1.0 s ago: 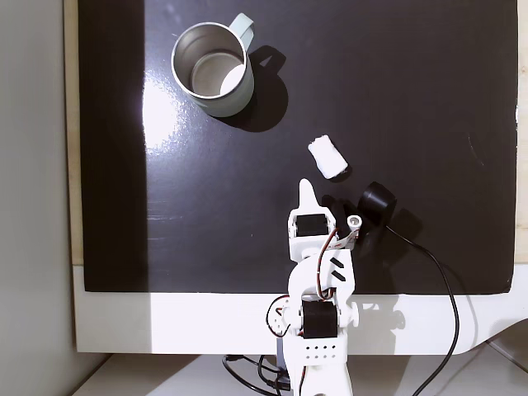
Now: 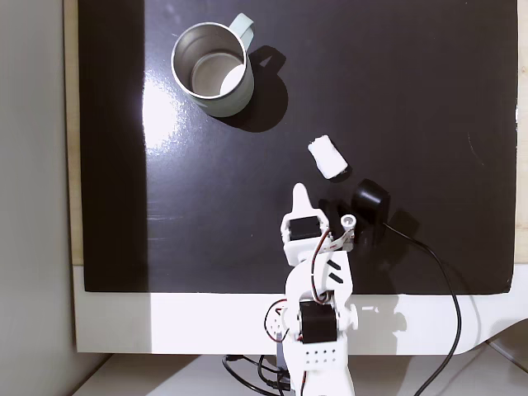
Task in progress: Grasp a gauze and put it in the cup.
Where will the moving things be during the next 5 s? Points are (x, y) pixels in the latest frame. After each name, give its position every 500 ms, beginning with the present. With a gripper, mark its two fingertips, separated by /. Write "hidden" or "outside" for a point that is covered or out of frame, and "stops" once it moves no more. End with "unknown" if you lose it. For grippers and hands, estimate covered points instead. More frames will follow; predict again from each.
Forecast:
gripper: (304, 185)/(304, 185) (315, 176)/(314, 175) (344, 162)/(322, 143) (364, 166)/(329, 149) (356, 171)/(320, 156) (353, 154)/(319, 141) (342, 158)/(309, 147) (338, 168)/(311, 159) (338, 168)/(331, 167) (340, 158)/(334, 155) (337, 128)/(330, 124)

